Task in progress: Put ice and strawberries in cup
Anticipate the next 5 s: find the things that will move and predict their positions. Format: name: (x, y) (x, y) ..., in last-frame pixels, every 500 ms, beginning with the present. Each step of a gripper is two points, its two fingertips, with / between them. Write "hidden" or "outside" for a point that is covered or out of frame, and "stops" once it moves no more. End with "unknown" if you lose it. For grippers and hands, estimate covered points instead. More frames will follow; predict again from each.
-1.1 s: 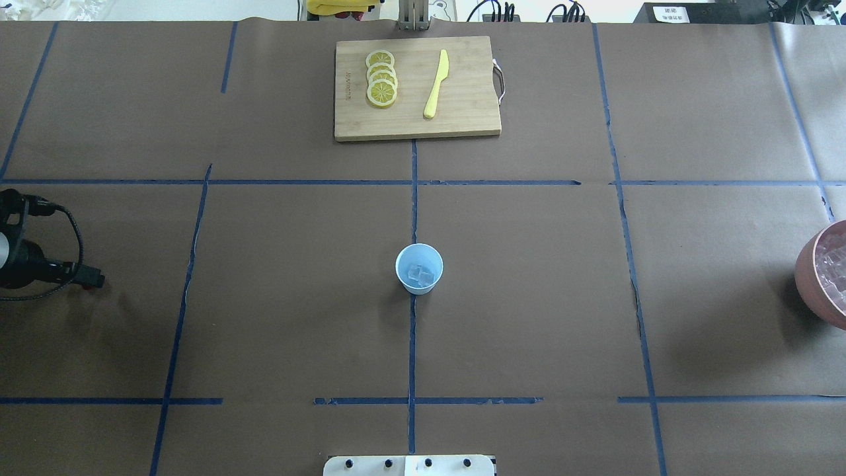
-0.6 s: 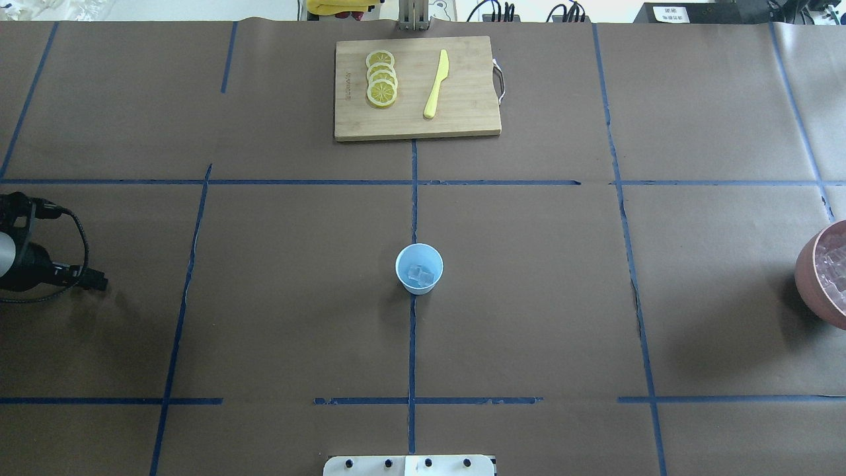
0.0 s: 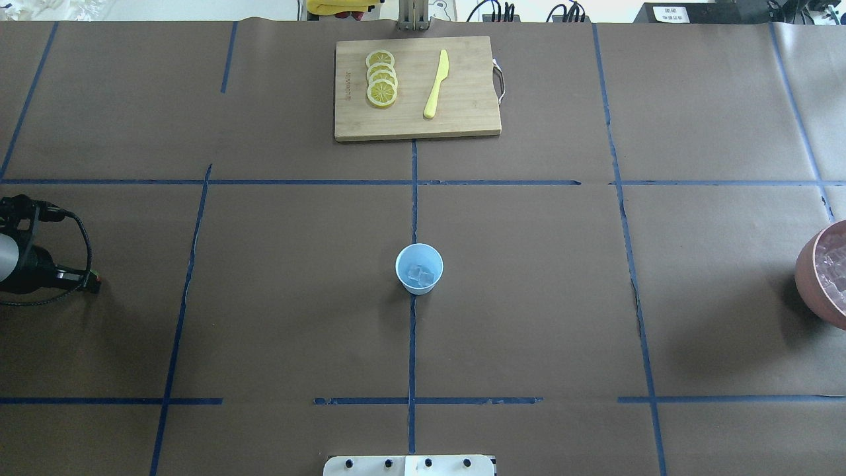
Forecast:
red strawberry: hidden hidden hidden hidden (254, 232) (365, 229) (381, 241) (395, 254) (409, 267) stops
robot's left gripper: (87, 294)/(104, 296) (93, 296)/(107, 297) (107, 293)/(123, 294) (166, 258)/(184, 259) (258, 247)/(277, 246) (362, 246)/(381, 243) (410, 258)/(427, 255) (410, 265)/(435, 260) (393, 265)/(448, 256) (314, 264)/(370, 264) (139, 219)/(191, 237)

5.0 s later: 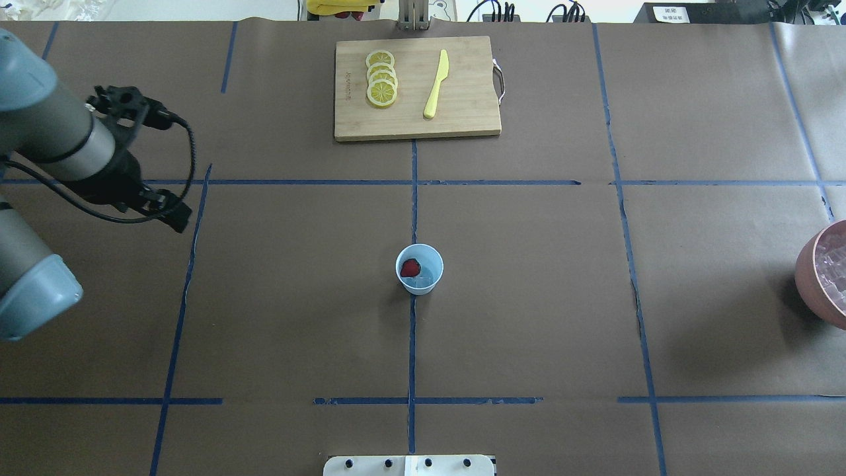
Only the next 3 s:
robot's left gripper: (132, 217)/(184, 236) outside/(14, 216) outside outside outside outside outside

